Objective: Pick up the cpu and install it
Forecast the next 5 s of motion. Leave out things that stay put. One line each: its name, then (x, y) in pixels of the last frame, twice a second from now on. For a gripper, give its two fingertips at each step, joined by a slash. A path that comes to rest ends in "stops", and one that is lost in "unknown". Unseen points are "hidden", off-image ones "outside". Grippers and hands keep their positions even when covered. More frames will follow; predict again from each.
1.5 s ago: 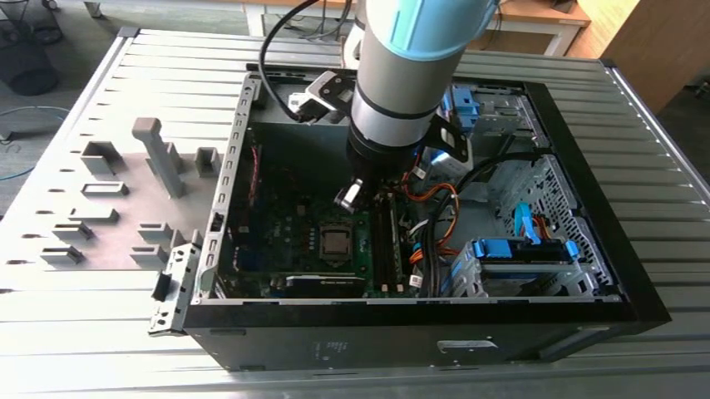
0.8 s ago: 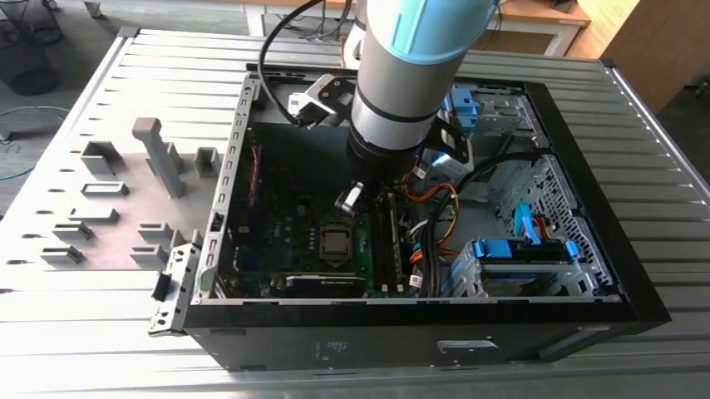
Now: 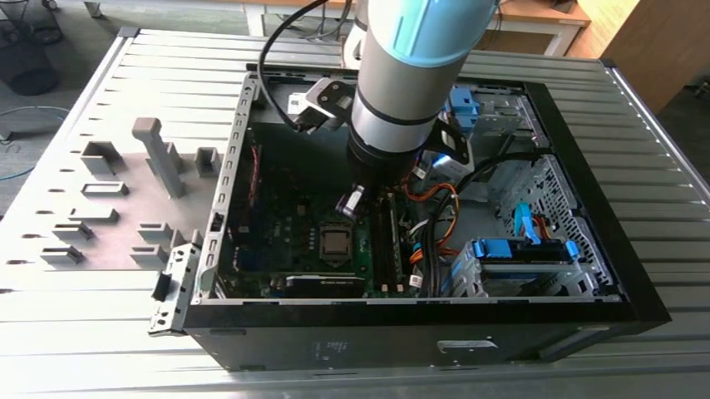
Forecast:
gripper: (366, 210)/(366, 211) (365, 212)/(365, 212) (365, 214)/(365, 214) (365, 215)/(364, 215) (365, 215)/(364, 215) (363, 215)/(363, 216) (361, 217)/(361, 217) (361, 220)/(360, 220) (360, 222)/(360, 223) (359, 226)/(359, 226) (358, 230)/(358, 230)

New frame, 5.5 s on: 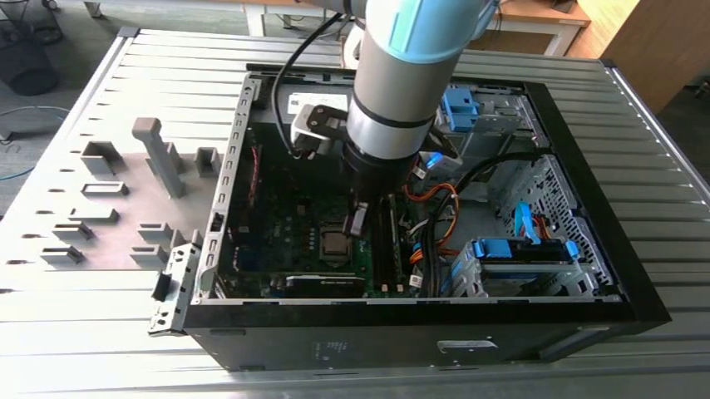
gripper: (358, 232)/(358, 232) (358, 234)/(358, 234) (358, 234)/(358, 235) (358, 235)/(358, 236) (358, 237)/(358, 237) (358, 238)/(358, 238) (358, 239)/(358, 240) (358, 240)/(357, 241) (358, 241)/(357, 242) stops

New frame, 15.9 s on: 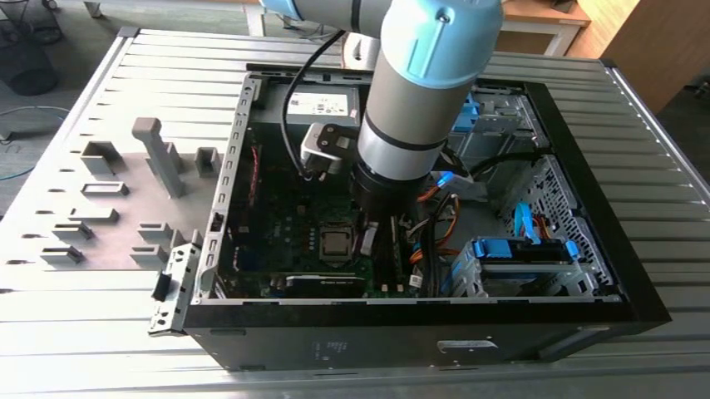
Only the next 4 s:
gripper: (366, 248)/(366, 249) (367, 246)/(367, 246) (368, 238)/(368, 238) (369, 233)/(369, 234) (363, 230)/(363, 231) (355, 228)/(354, 229) (354, 223)/(354, 224) stops

